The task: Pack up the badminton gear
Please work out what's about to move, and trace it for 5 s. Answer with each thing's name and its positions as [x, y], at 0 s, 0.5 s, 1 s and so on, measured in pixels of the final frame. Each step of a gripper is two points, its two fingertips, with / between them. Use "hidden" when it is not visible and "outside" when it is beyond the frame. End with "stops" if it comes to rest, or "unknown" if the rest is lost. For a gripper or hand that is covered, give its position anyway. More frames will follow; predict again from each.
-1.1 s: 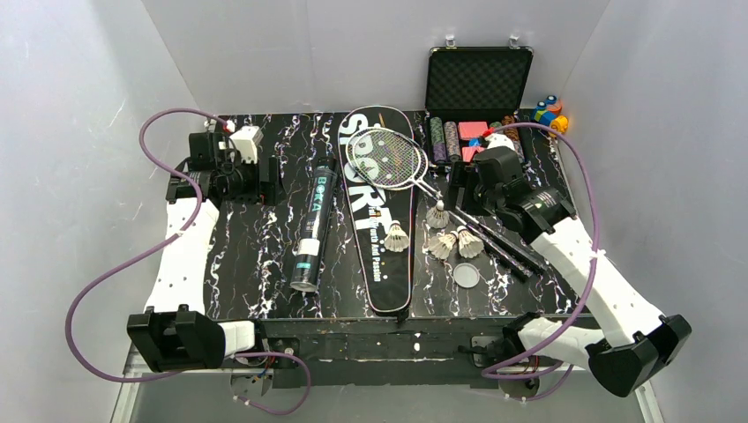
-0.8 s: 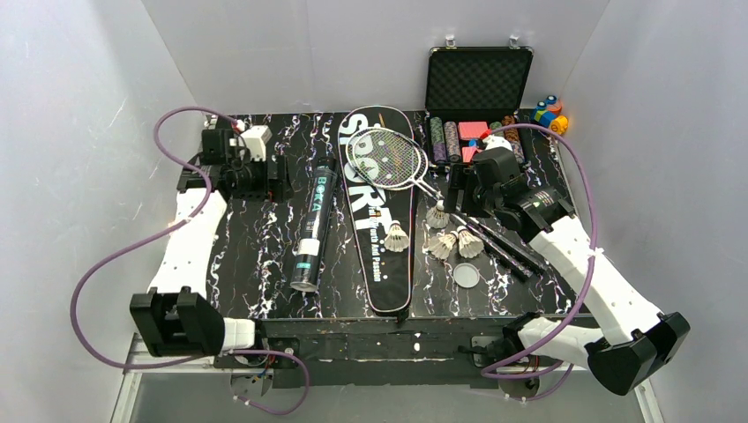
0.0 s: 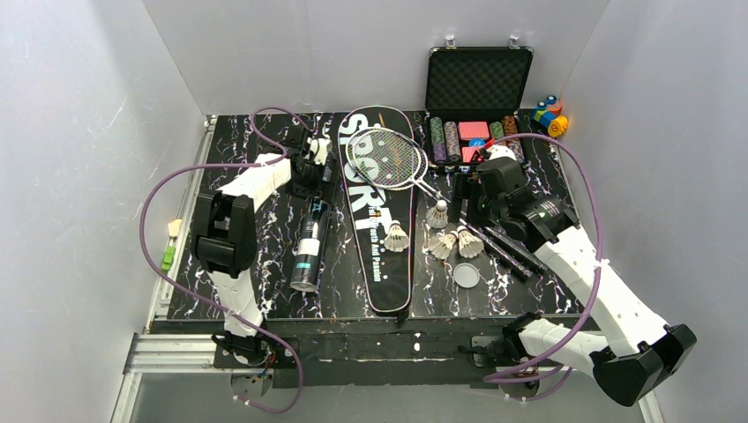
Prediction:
black shuttlecock tube: [314, 226] [311, 225] [306, 225] [305, 237] [307, 252] [309, 263] [311, 272] stops
white feather shuttlecock: [396, 237] [396, 237] [396, 237] [396, 237] [396, 237] [397, 234] [400, 231] [416, 238] [406, 280] [393, 276] [384, 273]
left gripper: [326, 196]/[332, 165] [321, 206]/[331, 177] [311, 220]/[323, 186] [307, 242]/[309, 216] [312, 259]/[305, 240] [318, 270]/[311, 251] [322, 283]/[317, 259] [321, 290]/[320, 261] stops
right gripper: [453, 219]/[459, 178] [445, 227]/[450, 186] [431, 242]/[434, 201] [419, 254]/[417, 216] [408, 254]/[402, 221] [405, 247]/[399, 220] [410, 242]/[406, 222] [426, 247]/[427, 239] [417, 286]/[418, 279] [403, 280]/[404, 274] [396, 276]/[397, 270]

